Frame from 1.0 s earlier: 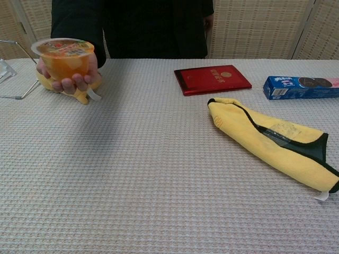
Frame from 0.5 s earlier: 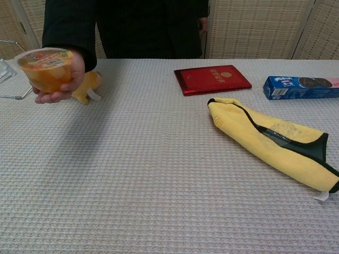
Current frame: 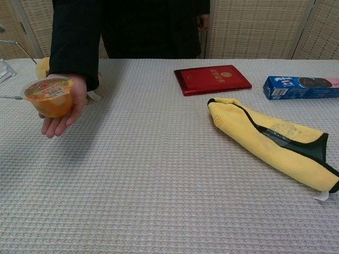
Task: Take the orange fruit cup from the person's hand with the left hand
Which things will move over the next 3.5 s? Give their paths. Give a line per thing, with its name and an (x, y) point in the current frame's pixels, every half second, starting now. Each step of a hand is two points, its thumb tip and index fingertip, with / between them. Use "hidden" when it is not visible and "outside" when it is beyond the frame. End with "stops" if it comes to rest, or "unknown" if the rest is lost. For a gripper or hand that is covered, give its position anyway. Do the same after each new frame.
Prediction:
orange fruit cup: (49, 97) (45, 97) (45, 97) (46, 95) (43, 94) (54, 128) (69, 162) (96, 162)
robot hand: outside (20, 115)/(60, 54) (34, 119)/(69, 72) (43, 114)/(69, 75) (42, 113)/(68, 74) (48, 151)/(85, 107) (61, 185)/(100, 148) (52, 176)/(101, 118)
human hand on the left: (41, 116)/(44, 133) (37, 118)/(41, 135) (32, 118)/(39, 134) (33, 117)/(40, 132) (39, 115)/(47, 132) (53, 111)/(61, 130) (51, 105)/(59, 128) (58, 115)/(66, 135)

